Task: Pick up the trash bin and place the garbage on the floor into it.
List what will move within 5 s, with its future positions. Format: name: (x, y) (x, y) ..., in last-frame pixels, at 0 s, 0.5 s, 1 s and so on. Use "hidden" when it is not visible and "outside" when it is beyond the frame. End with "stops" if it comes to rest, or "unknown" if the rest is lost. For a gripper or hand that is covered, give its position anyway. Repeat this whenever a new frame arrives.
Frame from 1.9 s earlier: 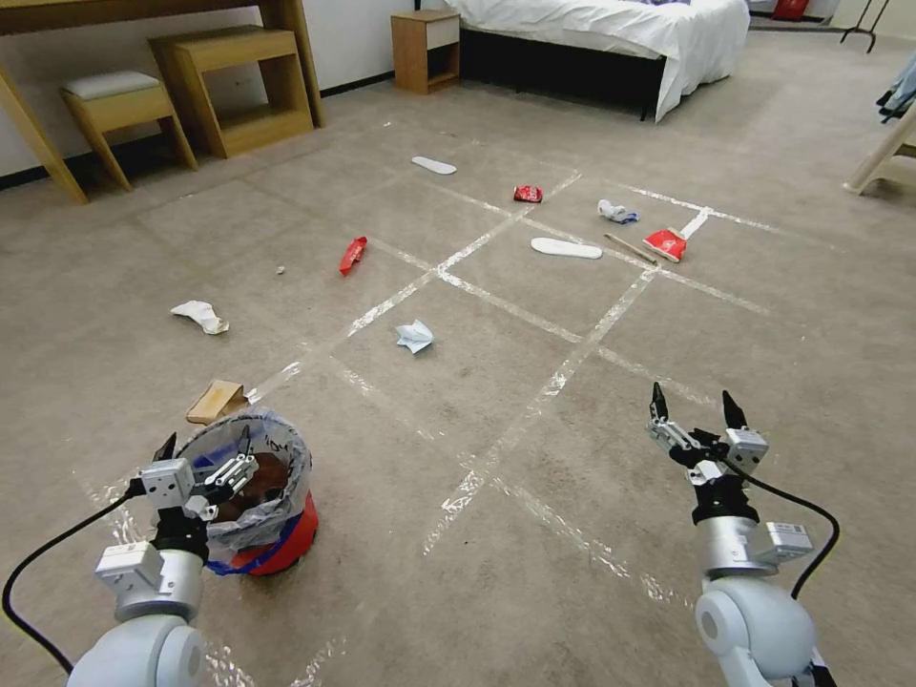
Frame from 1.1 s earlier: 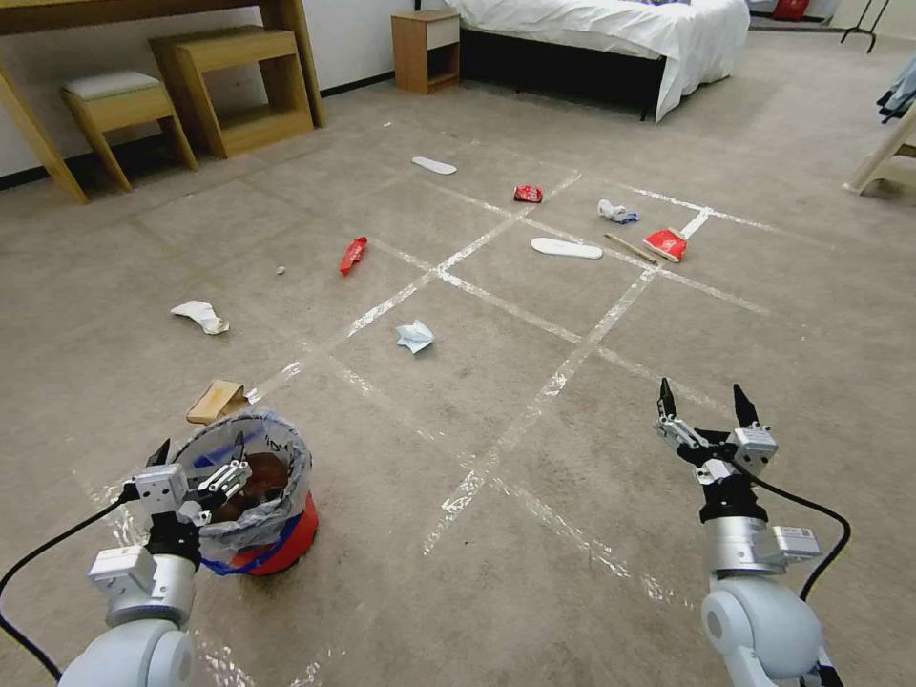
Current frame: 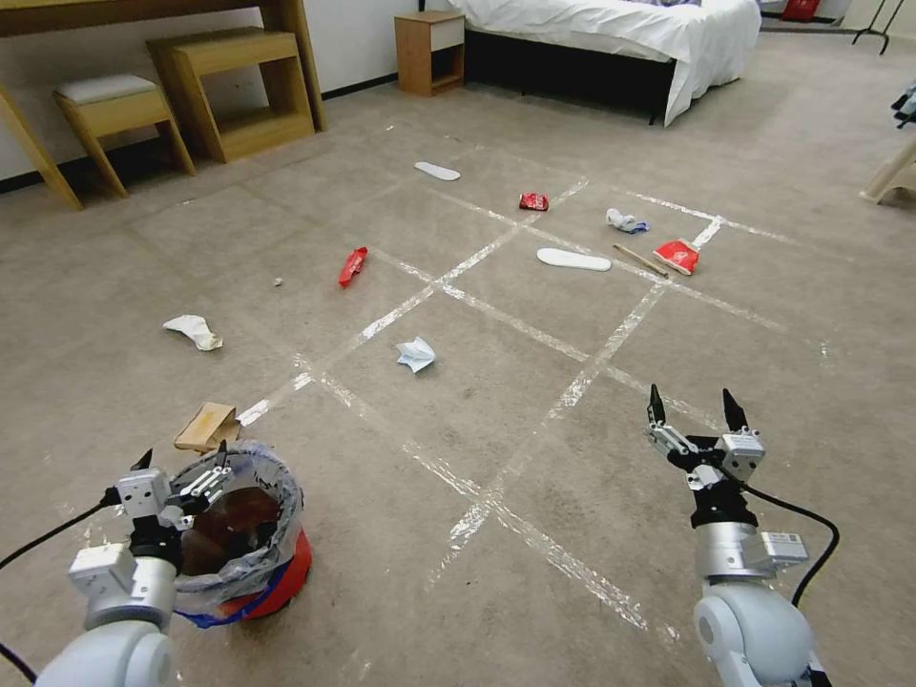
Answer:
red trash bin with plastic liner: (229, 532) (229, 532) (229, 532) (229, 532) (227, 533) (221, 527) (212, 510) (203, 489) (201, 487) (196, 493) (195, 491)
light blue face mask: (415, 355) (415, 355) (415, 355) (415, 355) (415, 355) (415, 355) (415, 355) (415, 355) (415, 356) (413, 365) (411, 392)
robot's left gripper: (184, 458) (155, 496) (152, 519) (144, 532) (149, 538) (156, 539) (159, 531) (139, 505) (120, 489) (117, 496) (115, 495)
robot's right gripper: (693, 401) (703, 401) (711, 403) (712, 406) (711, 408) (712, 411) (715, 412) (719, 412) (737, 407) (729, 408) (724, 408)

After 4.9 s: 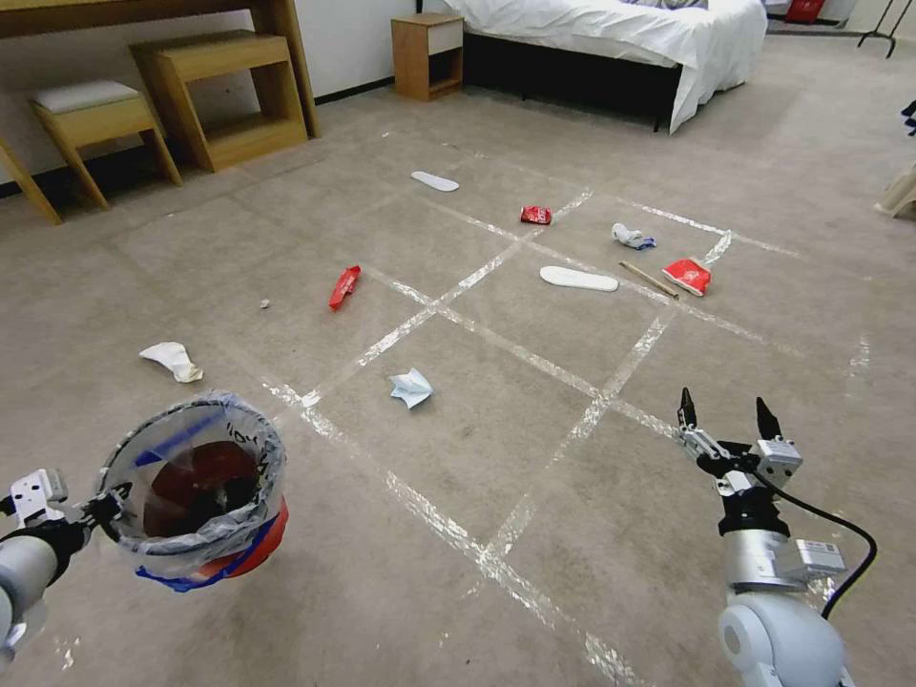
red trash bin with plastic liner: (195, 491) (195, 493) (195, 495) (193, 495) (192, 495) (192, 495) (193, 496) (196, 500) (203, 507) (201, 516) (196, 523)
light blue face mask: (411, 388) (411, 407) (411, 428) (409, 461) (406, 500) (402, 540) (400, 578) (399, 598) stops
robot's left gripper: (115, 494) (116, 497) (116, 499) (114, 498) (115, 499) (114, 500) (114, 500) (117, 503) (128, 508) (126, 519) (119, 527)
robot's right gripper: (725, 408) (722, 408) (720, 407) (719, 408) (716, 409) (717, 409) (718, 408) (713, 405) (628, 418) (525, 478) (464, 520)

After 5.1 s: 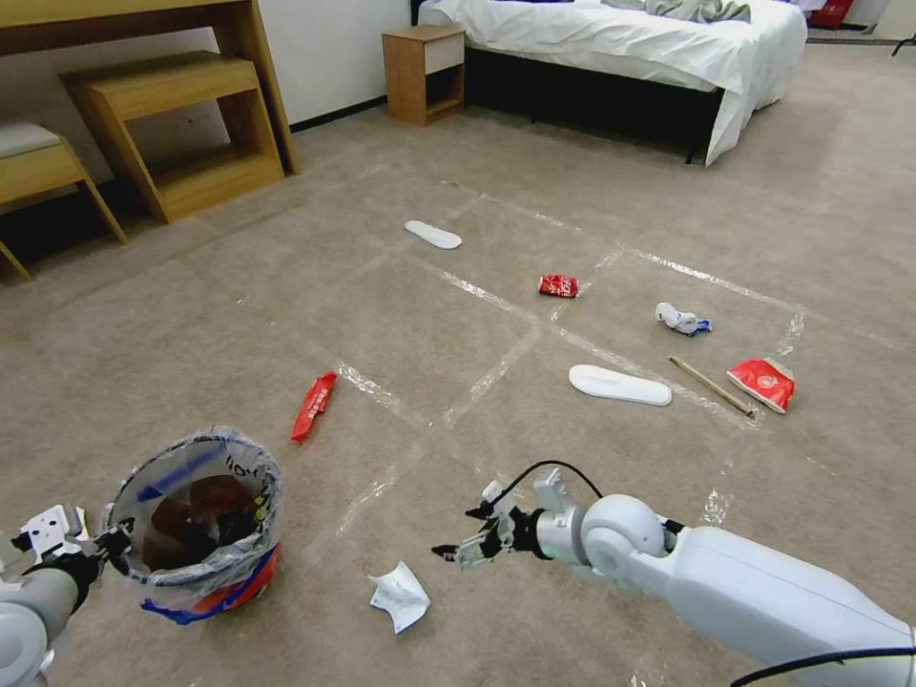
red trash bin with plastic liner: (195, 524) (192, 526) (189, 528) (188, 530) (186, 532) (185, 535) (185, 536) (186, 536) (194, 533) (213, 523) (232, 513)
light blue face mask: (399, 598) (399, 598) (399, 598) (399, 598) (399, 598) (399, 598) (401, 594) (404, 590) (400, 553) (388, 468) (376, 383)
robot's left gripper: (119, 529) (121, 532) (114, 539) (106, 544) (103, 545) (105, 545) (107, 547) (111, 548) (112, 547) (128, 528) (153, 515)
robot's right gripper: (459, 532) (452, 571) (440, 588) (419, 599) (419, 593) (411, 599) (408, 597) (416, 596) (435, 543) (455, 439) (443, 374)

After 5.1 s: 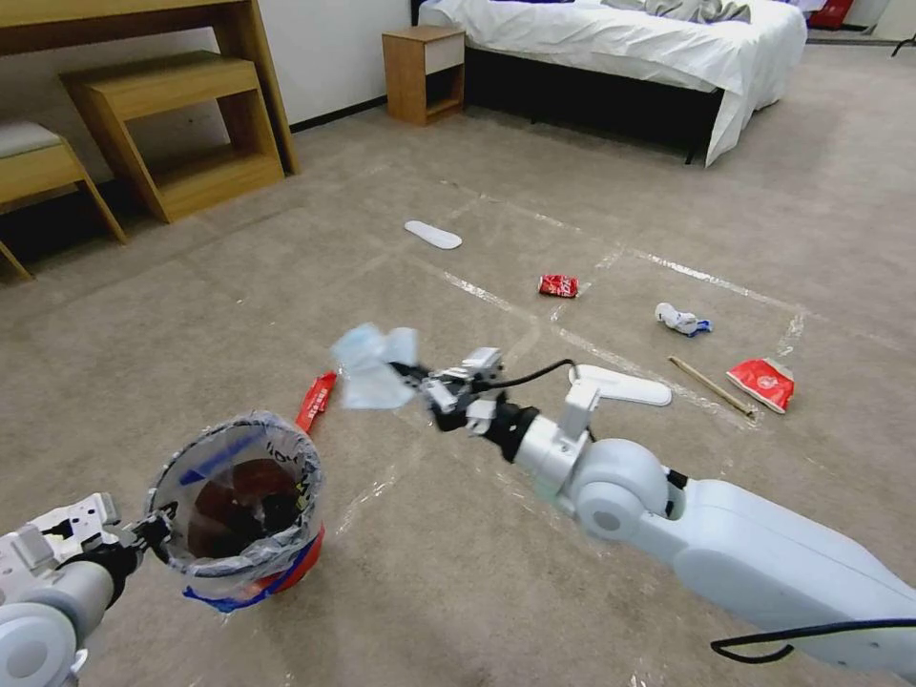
light blue face mask: (374, 366) (307, 425) (240, 484) (208, 507) (209, 500) (223, 487) (241, 487) (269, 539) (268, 541) (266, 542) (256, 534)
robot's right gripper: (422, 370) (286, 425) (262, 485) (233, 499) (242, 478) (256, 459) (261, 466) (255, 479) (236, 461) (191, 297) (497, 110)

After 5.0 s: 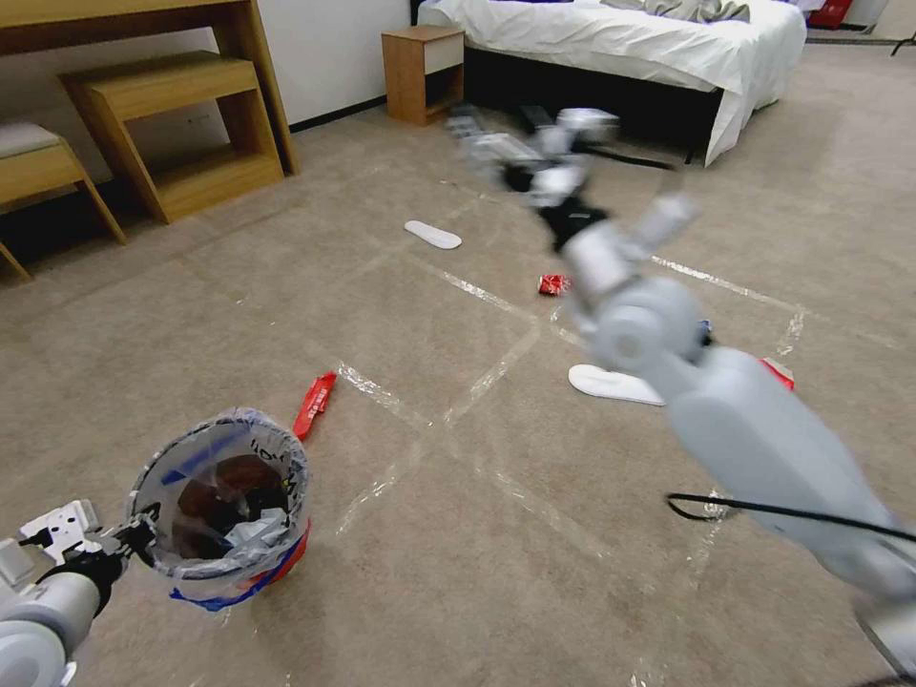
red trash bin with plastic liner: (219, 510) (216, 508) (211, 506) (206, 504) (202, 503) (202, 506) (200, 510) (196, 513) stops
light blue face mask: (256, 534) (253, 532) (249, 530) (244, 527) (240, 526) (239, 529) (237, 533) (234, 536) stops
robot's left gripper: (144, 515) (141, 515) (136, 512) (127, 508) (124, 512) (124, 514) (124, 516) (118, 521) stops
robot's right gripper: (497, 110) (759, 164) (810, 276) (724, 393) (700, 434) (691, 436) (689, 434) (686, 433) stops

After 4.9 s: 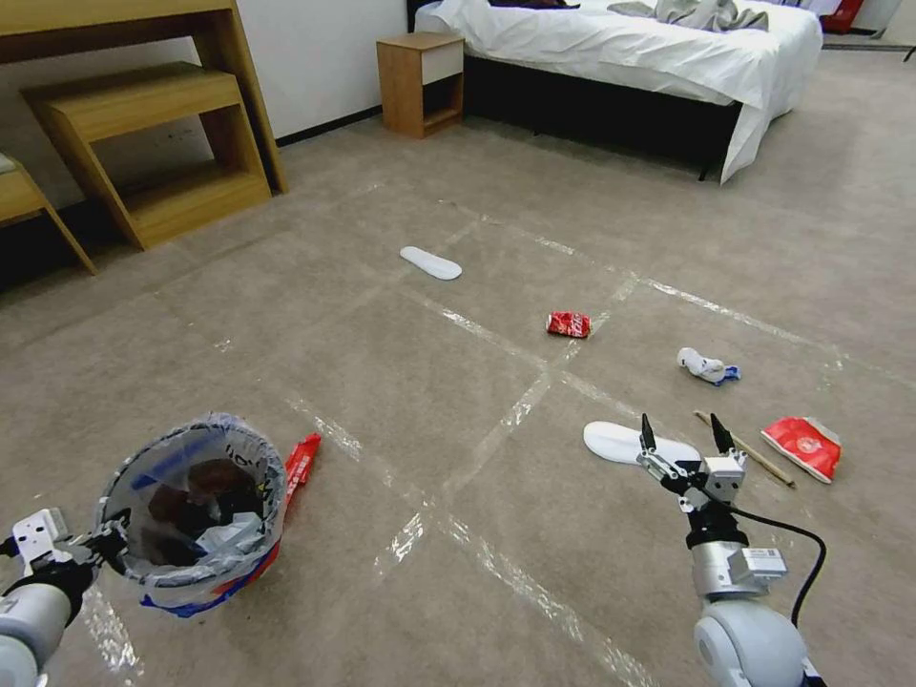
red trash bin with plastic liner: (192, 514) (192, 515) (170, 521) (170, 519) (167, 521) (167, 521) (167, 522) (172, 524) (175, 530) (177, 535) (178, 539)
light blue face mask: (230, 537) (229, 538) (209, 542) (208, 540) (206, 542) (208, 543) (208, 544) (211, 546) (214, 550) (215, 555) (216, 559)
robot's left gripper: (114, 522) (113, 524) (88, 530) (91, 528) (86, 531) (88, 532) (88, 534) (88, 535) (98, 538) (93, 548) (87, 555)
robot's right gripper: (682, 428) (682, 430) (671, 419) (673, 419) (670, 420) (671, 421) (670, 420) (709, 471) (678, 515) (646, 507) (639, 509)

